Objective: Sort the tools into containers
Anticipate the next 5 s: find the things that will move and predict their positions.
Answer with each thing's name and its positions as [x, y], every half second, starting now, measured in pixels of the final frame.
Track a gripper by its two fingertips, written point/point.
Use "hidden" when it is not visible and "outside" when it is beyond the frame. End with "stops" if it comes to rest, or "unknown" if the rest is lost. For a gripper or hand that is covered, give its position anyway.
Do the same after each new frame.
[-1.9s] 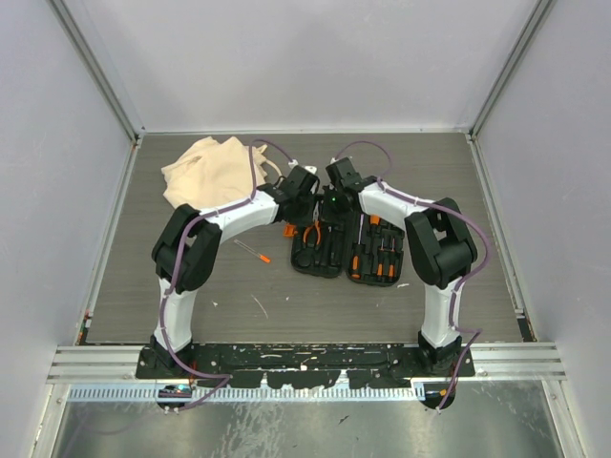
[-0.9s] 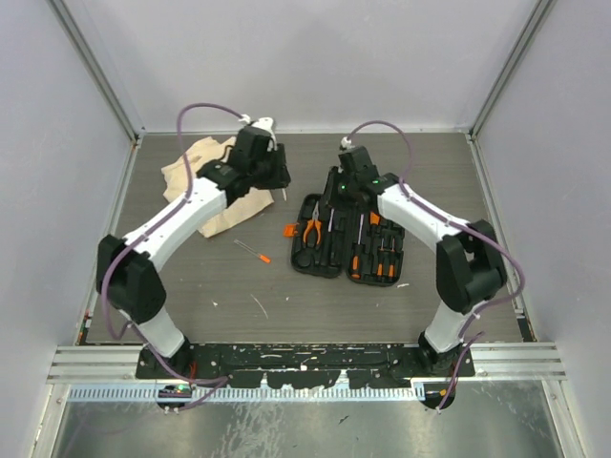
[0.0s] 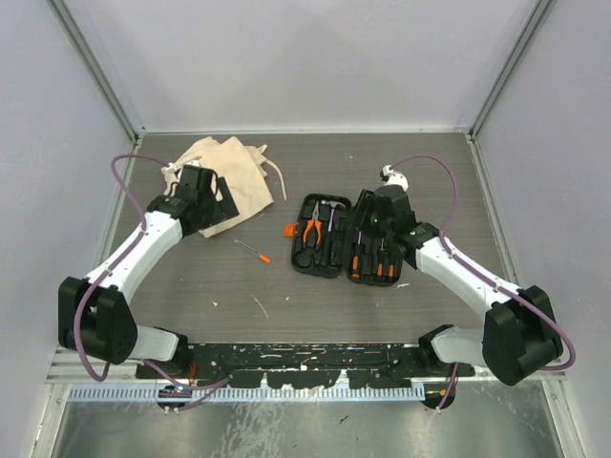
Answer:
robot's left gripper: [202, 225]/[233, 212] [227, 233]/[258, 231] [221, 234]/[250, 236] [215, 238]/[244, 240] [210, 253]/[239, 255] [223, 266]/[252, 271] [226, 260]/[257, 249] [232, 260]/[256, 239] [231, 262]/[250, 242] [238, 253]/[244, 246] [238, 249]/[240, 248]
robot's right gripper: [348, 218]/[364, 221] [345, 226]/[361, 229] [342, 231]/[358, 232] [340, 234]/[355, 236] [336, 235]/[351, 237] [336, 234]/[351, 236] [336, 235]/[350, 237] [337, 238]/[351, 240] stops

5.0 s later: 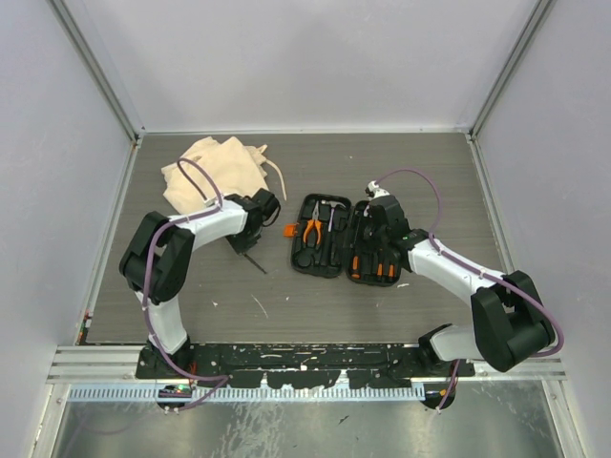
orange and silver utility knife: [251, 260] [259, 253] [311, 229] [334, 234] [339, 237] stops
robot's left gripper: [238, 249]/[240, 248] [251, 237]/[253, 237] [310, 204]/[312, 204] [339, 220]/[341, 220] [342, 222]/[344, 222] [333, 224]/[345, 225] [325, 212]/[335, 212] [305, 237]/[311, 237] [295, 233]/[300, 233] [299, 235]/[302, 235] [300, 236]/[303, 236]
robot's right gripper: [336, 240]/[351, 242] [340, 237]/[355, 239] [379, 230]/[392, 237] [379, 238]/[393, 246] [378, 239]/[392, 247] [378, 242]/[392, 250] [373, 241]/[386, 247] [348, 223]/[354, 225] [334, 231]/[337, 231] [339, 235]/[341, 236] [339, 237]/[341, 237]

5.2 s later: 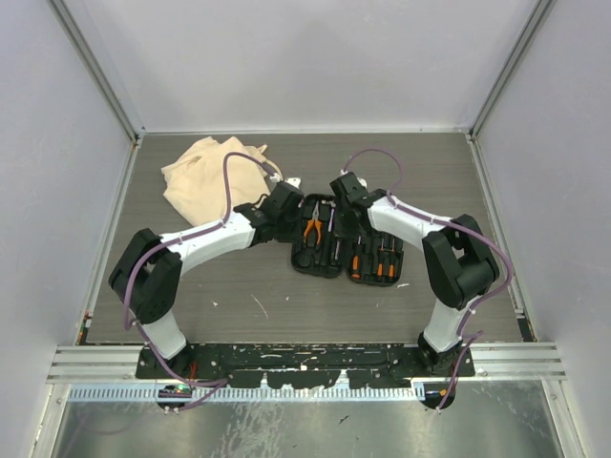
orange and silver utility knife: [340, 240] [340, 240] [340, 240] [340, 240] [340, 240] [340, 240] [340, 240] [347, 240] [352, 240] stops
black tool case: [347, 239] [347, 239] [347, 239] [347, 239] [347, 239] [347, 239] [348, 239] [356, 238] [361, 237] stops
robot's left gripper: [301, 237]/[303, 237] [301, 238]/[303, 238] [303, 236]/[304, 236] [301, 235]/[302, 235] [292, 219]/[294, 219] [286, 221]/[289, 220] [293, 239]/[296, 239] [306, 249]/[308, 249] [309, 259]/[312, 259] [307, 256]/[310, 256] [306, 255]/[308, 255]
robot's right gripper: [339, 237]/[341, 237] [339, 237]/[340, 237] [339, 238]/[339, 238] [338, 238]/[339, 238] [328, 218]/[333, 218] [355, 222]/[361, 223] [350, 225]/[356, 226] [351, 229]/[357, 231] [351, 231]/[359, 232] stops

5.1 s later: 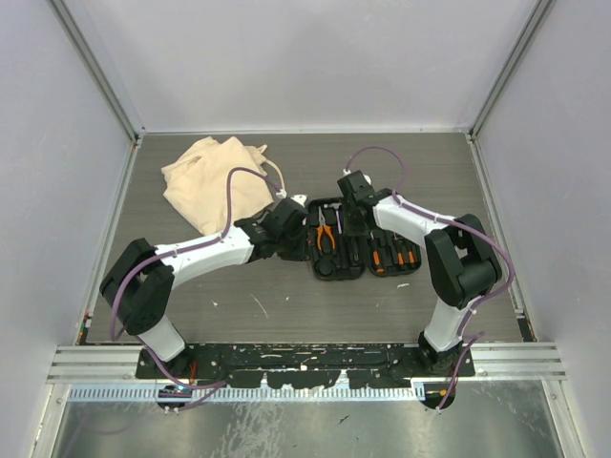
robot's left gripper: [305, 255]/[308, 255] [304, 255]/[307, 255] [305, 255]/[307, 255] [306, 254]/[308, 254] [305, 253]/[307, 253] [303, 253]/[305, 253] [292, 244]/[296, 244] [291, 239]/[299, 239] [295, 238]/[302, 237] [303, 235]/[310, 233] [306, 235]/[311, 234]
robot's right gripper: [348, 234]/[356, 233] [347, 224]/[352, 224] [349, 231]/[353, 231] [352, 236]/[353, 236] [352, 240]/[353, 240] [342, 227]/[348, 227] [382, 208]/[394, 211] [411, 221]/[425, 231] [403, 221]/[416, 231] stops

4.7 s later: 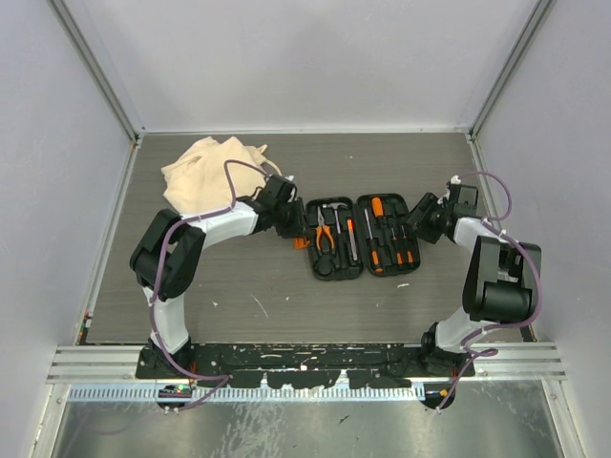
black tool case: [362, 237] [361, 235] [356, 227] [343, 225] [337, 226] [334, 228] [331, 232] stops
robot's left gripper: [305, 235]/[311, 234] [306, 235]/[310, 234] [303, 233]/[307, 232] [303, 231]/[306, 230] [292, 235]/[299, 234] [272, 234]/[283, 232] [266, 237]/[281, 234] [267, 239]/[287, 233] [273, 242]/[299, 232] [280, 241]/[305, 228] [290, 236]/[309, 222]
robot's right gripper: [400, 222]/[412, 232] [403, 220]/[413, 228] [395, 207]/[406, 212] [356, 198]/[367, 199] [338, 202]/[349, 203] [320, 208]/[330, 208] [322, 201]/[338, 202] [331, 211]/[360, 213] [328, 225]/[355, 226] stops

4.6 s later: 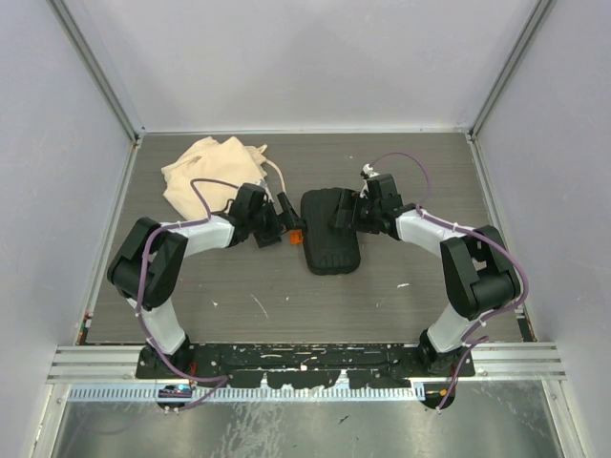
robot's left gripper: [282, 240]/[305, 226] [290, 237]/[309, 221] [290, 236]/[308, 224] [289, 234]/[308, 225] [290, 232]/[307, 225] [299, 236]/[312, 231] stops

